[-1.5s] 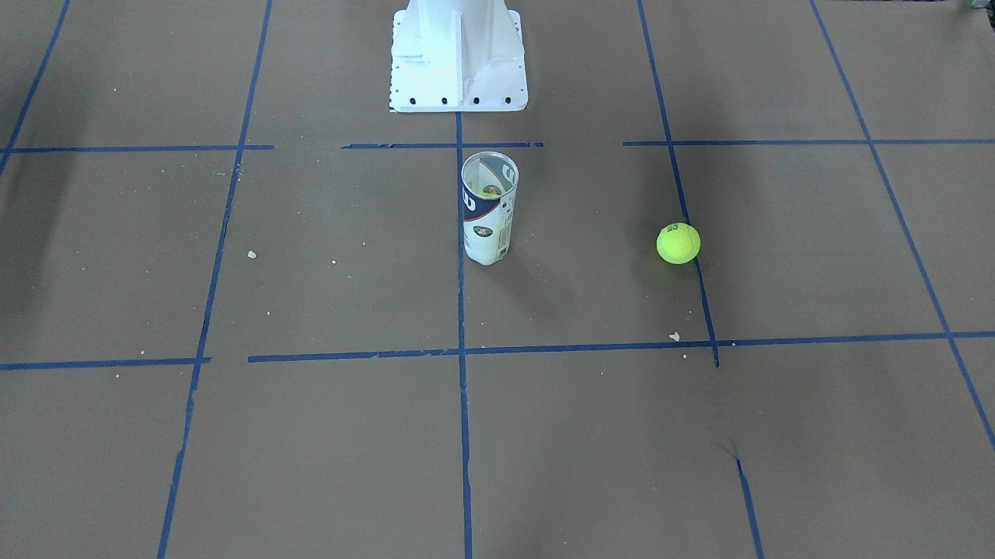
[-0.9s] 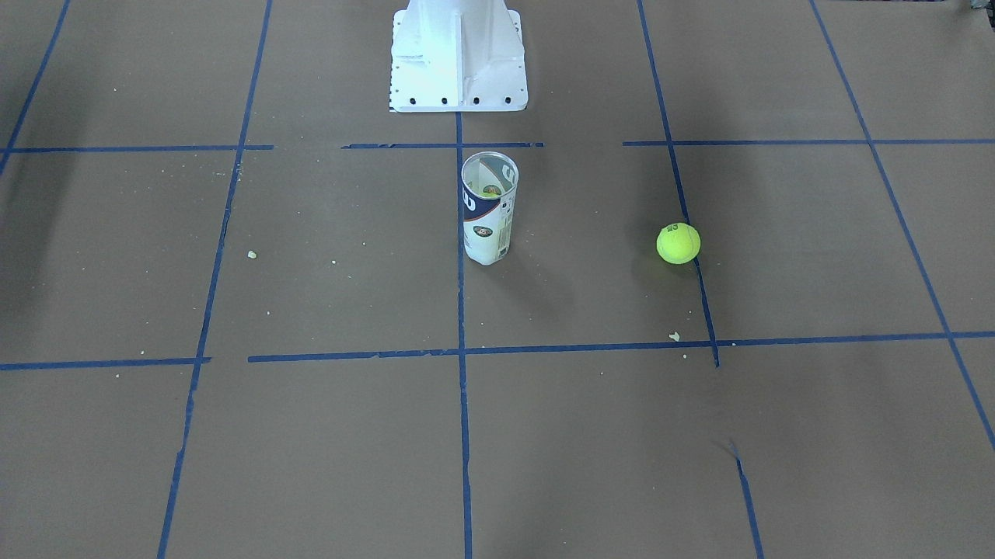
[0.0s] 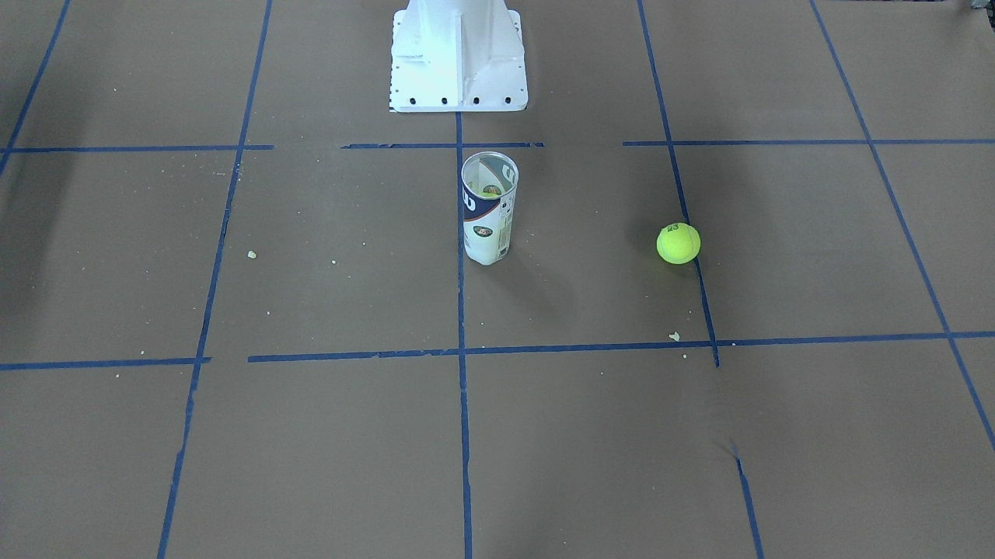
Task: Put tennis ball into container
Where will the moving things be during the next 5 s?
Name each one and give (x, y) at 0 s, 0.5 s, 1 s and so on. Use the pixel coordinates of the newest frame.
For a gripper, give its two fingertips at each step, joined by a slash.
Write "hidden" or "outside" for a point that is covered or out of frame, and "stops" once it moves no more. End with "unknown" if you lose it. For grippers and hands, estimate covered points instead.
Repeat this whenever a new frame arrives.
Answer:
yellow-green tennis ball: (678, 244) (678, 244) (678, 244) (678, 244) (678, 244) (678, 244) (678, 244) (678, 244) (678, 244) (679, 242) (665, 207)
robot's left gripper: outside outside (919, 230)/(864, 222) (800, 230)/(748, 229) (727, 230)/(678, 233) (701, 242)/(653, 248) (701, 242)/(654, 249) (699, 241)/(652, 247) (697, 241)/(651, 248) (687, 238)/(653, 241) (702, 209)/(665, 212)

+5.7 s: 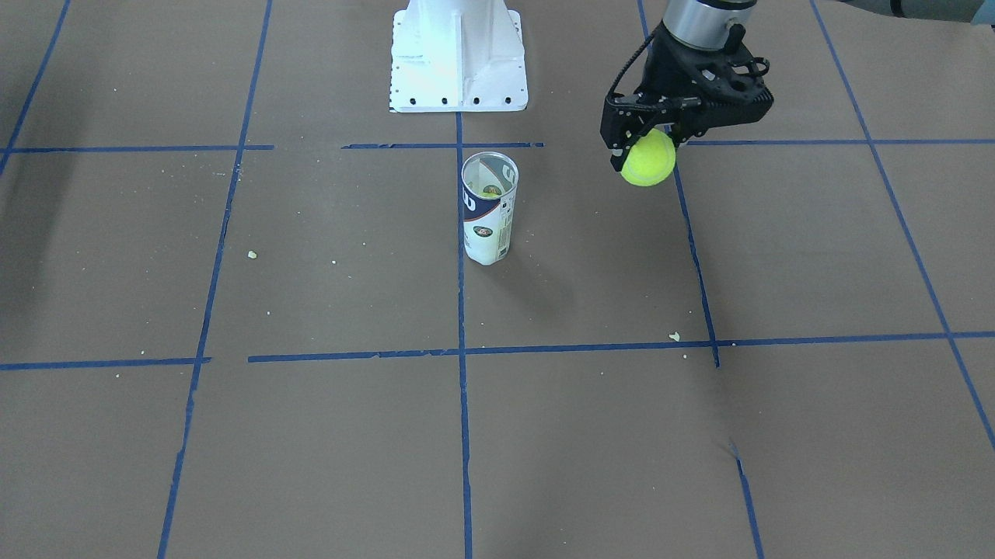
yellow-green tennis ball: (647, 158) (521, 153) (499, 160) (490, 179) (490, 189) stops
robot's left gripper: (637, 153)/(596, 159) (534, 151)/(492, 160) (515, 153)/(473, 163) (523, 145)/(462, 159) (541, 148)/(480, 159) (670, 189)/(603, 191) (893, 231)/(824, 225) outside outside stops

